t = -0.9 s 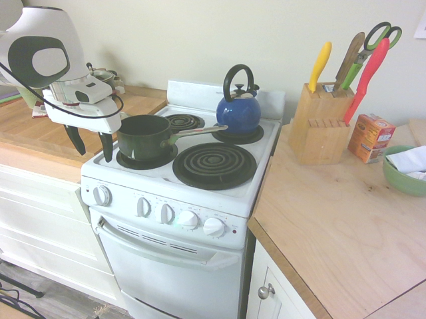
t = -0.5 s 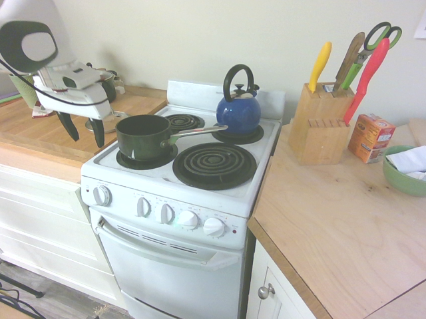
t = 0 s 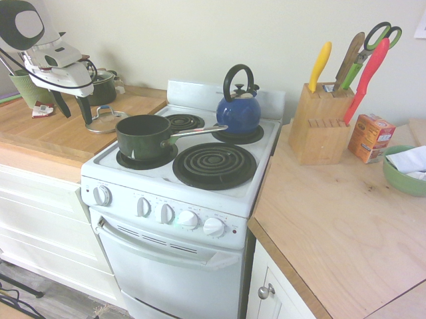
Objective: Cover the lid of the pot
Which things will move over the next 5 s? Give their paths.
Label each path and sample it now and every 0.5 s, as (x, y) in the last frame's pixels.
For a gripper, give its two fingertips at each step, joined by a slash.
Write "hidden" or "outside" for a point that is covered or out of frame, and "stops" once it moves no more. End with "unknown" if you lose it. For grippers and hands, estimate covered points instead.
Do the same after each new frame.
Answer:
glass pot lid: (107, 121) (107, 121) (107, 121) (107, 121) (107, 121) (107, 121) (107, 121) (106, 122) (106, 113) (107, 103) (110, 95)
gripper: (89, 122)/(70, 117) (101, 111)/(89, 103) (104, 112)/(99, 103) (101, 121)/(98, 111) (108, 120)/(105, 111) (110, 121)/(107, 112) (110, 119)/(108, 114) (107, 117)/(106, 116) (109, 116)/(109, 116) (109, 104)/(109, 104) (107, 85)/(107, 85)

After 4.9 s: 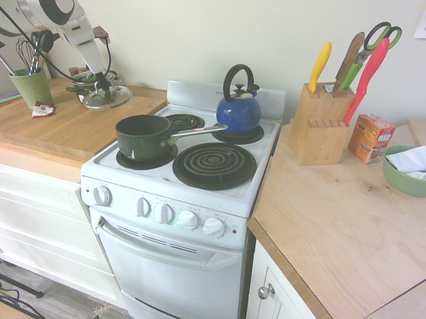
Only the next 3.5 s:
glass pot lid: (107, 96) (117, 93) (130, 103) (139, 114) (142, 121) stops
gripper: (107, 90)/(107, 90) (113, 79)/(113, 79) (131, 93)/(131, 93) (140, 104)/(140, 104) (143, 112)/(143, 112) (144, 114)/(144, 114) (144, 114)/(144, 113) (144, 111)/(142, 107)

